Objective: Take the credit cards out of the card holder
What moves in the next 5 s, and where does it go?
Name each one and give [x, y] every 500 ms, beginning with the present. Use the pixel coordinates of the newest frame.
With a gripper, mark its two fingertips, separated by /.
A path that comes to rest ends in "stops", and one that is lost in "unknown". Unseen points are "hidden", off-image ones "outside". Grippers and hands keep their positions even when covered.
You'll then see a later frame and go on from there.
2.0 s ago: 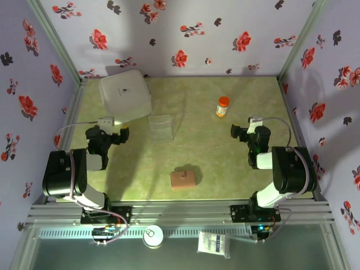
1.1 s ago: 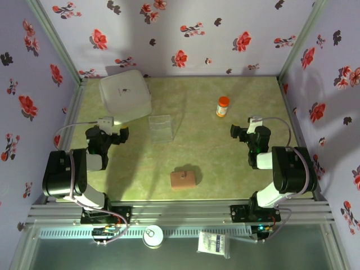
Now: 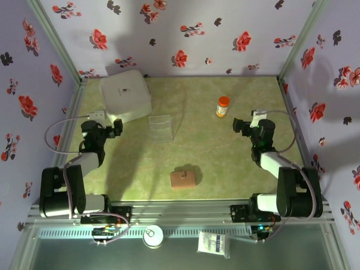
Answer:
clear plastic card stand: [161, 129] [161, 129] [161, 129] [161, 129] [170, 130] [178, 132] [185, 132] [186, 129] [186, 126] stops
robot's left gripper: [98, 121]/[117, 120] [98, 120]/[117, 115] [124, 124]/[138, 116] [144, 129]/[156, 121] [156, 123]/[167, 116] [168, 126]/[178, 119] [174, 129]/[184, 123] [174, 130]/[184, 123] [175, 126]/[186, 119] [175, 125]/[186, 118] [174, 123]/[184, 116]
robot's right gripper: [238, 118]/[257, 119] [232, 116]/[249, 118] [212, 116]/[226, 119] [198, 122]/[211, 125] [199, 122]/[212, 124] [200, 123]/[212, 126] [192, 130]/[202, 134] [188, 122]/[195, 125] [187, 113]/[194, 117] [190, 119]/[197, 123] [190, 121]/[197, 124]

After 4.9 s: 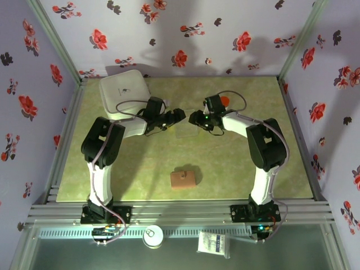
robot's left gripper: [174, 123]/[185, 117] [174, 123]/[184, 116] [174, 122]/[184, 115] [174, 121]/[184, 115] [170, 118]/[181, 112] [164, 132]/[177, 129] [160, 146]/[173, 143] [141, 149]/[156, 145] [137, 153]/[151, 149] [135, 153]/[150, 148] [134, 154]/[148, 149]
robot's right gripper: [190, 121]/[197, 125] [191, 122]/[197, 125] [191, 123]/[196, 126] [191, 124]/[196, 127] [193, 121]/[201, 123] [185, 153]/[195, 153] [182, 183]/[193, 171] [185, 190]/[185, 172] [185, 189]/[184, 171] [184, 188]/[181, 170] [183, 186]/[181, 171]

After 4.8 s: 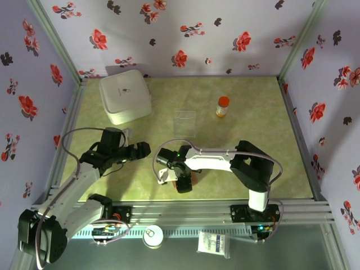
brown leather card holder: [184, 178] [186, 169] [188, 161] [188, 156] [183, 157] stops
robot's left gripper: [134, 154]/[149, 149] [135, 153]/[149, 148] [139, 148]/[152, 141] [142, 150]/[155, 143] [143, 153]/[155, 146] [151, 153]/[162, 147] [168, 150]/[168, 150] [166, 153]/[166, 153] [166, 154]/[166, 154] [166, 154]/[166, 154] [172, 153]/[172, 153]
robot's right gripper: [184, 188]/[181, 171] [181, 182]/[182, 167] [181, 163]/[192, 158] [180, 149]/[192, 150] [176, 155]/[190, 156] [178, 147]/[195, 149] [185, 150]/[196, 151] [181, 153]/[189, 153] [181, 157]/[187, 156] [182, 157]/[185, 157] [185, 156]/[185, 156]

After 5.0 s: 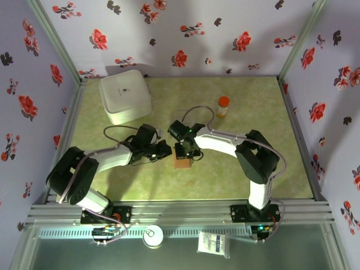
robot's left gripper: [172, 153]/[172, 153] [177, 154]/[177, 154] [177, 154]/[177, 154] [177, 155]/[177, 155] [177, 154]/[177, 154] [167, 148]/[167, 148] [163, 147]/[163, 147] [161, 147]/[161, 147] [166, 152]/[166, 152] [171, 153]/[171, 153] [169, 155]/[169, 155]
robot's right gripper: [185, 156]/[185, 156] [187, 154]/[188, 154] [191, 156]/[195, 156] [191, 156]/[195, 156] [192, 156]/[193, 156] [194, 153]/[195, 153] [193, 148]/[194, 148] [185, 144]/[186, 144] [194, 149]/[195, 148] [204, 151]/[205, 151] [202, 153]/[203, 153]

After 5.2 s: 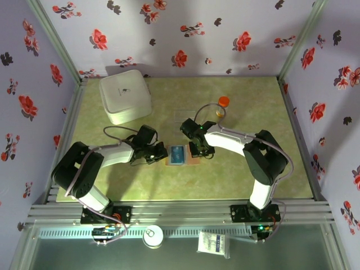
robot's right gripper: [201, 153]/[202, 153] [202, 157]/[204, 156] [202, 156]/[204, 155] [204, 154]/[206, 153] [202, 154]/[203, 154] [200, 155]/[202, 155] [199, 155]/[203, 155] [202, 155]/[211, 155] stops

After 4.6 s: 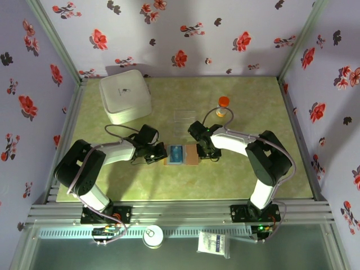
robot's left gripper: [166, 157]/[166, 157] [166, 157]/[166, 157] [165, 156]/[165, 156] [167, 151]/[167, 151] [171, 152]/[171, 152] [172, 153]/[172, 153] stops
robot's right gripper: [207, 156]/[212, 155] [207, 156]/[212, 155] [205, 152]/[212, 152] [196, 148]/[204, 148] [179, 148]/[184, 149] [178, 152]/[182, 153] [179, 153]/[182, 154] [182, 154]/[185, 155] stops

